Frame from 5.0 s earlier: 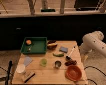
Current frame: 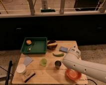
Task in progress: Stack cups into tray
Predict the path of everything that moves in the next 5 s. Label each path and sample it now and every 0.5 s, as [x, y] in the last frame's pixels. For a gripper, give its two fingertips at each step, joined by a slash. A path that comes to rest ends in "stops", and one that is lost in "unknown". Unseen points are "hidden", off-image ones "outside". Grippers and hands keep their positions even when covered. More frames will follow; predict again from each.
robot's right gripper: [73, 70]/[62, 61] [73, 71]/[61, 63] [71, 70]/[59, 62] [66, 69]/[55, 61] [63, 67]/[52, 60] [62, 67]/[52, 60] [60, 67]/[55, 63] [58, 65]/[58, 64] [59, 66]/[56, 64] [62, 69]/[53, 63] [60, 68]/[54, 64]

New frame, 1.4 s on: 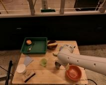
robot's right gripper: [67, 69]/[56, 61] [63, 67]/[53, 60] [62, 67]/[52, 60] [61, 67]/[55, 62] [58, 65]/[58, 64] [59, 65]/[57, 64] [62, 68]/[54, 63] [61, 68]/[54, 63] [58, 67]/[56, 66] [58, 67]/[56, 66] [59, 68]/[55, 66]

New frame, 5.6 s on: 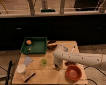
metal cup: [57, 65] [56, 65] [54, 64] [52, 62] [47, 60] [44, 59] [43, 59] [43, 60] [43, 61] [44, 62] [44, 62]
robot's right gripper: [60, 69]/[54, 65] [57, 67]/[56, 66] [54, 65]/[54, 65] [52, 63]/[51, 63] [47, 62]/[46, 62] [44, 61]/[43, 61] [43, 61]/[42, 61] [45, 61]/[40, 60] [48, 62]/[37, 60] [49, 62]/[37, 60] [49, 63]/[37, 61]

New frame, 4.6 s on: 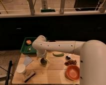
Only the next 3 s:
robot's right gripper: [49, 63]/[37, 60] [49, 63]/[37, 61] [49, 63]/[38, 61] [50, 63]/[39, 60] [50, 64]/[39, 61] [47, 64]/[41, 62] [45, 63]/[44, 63]

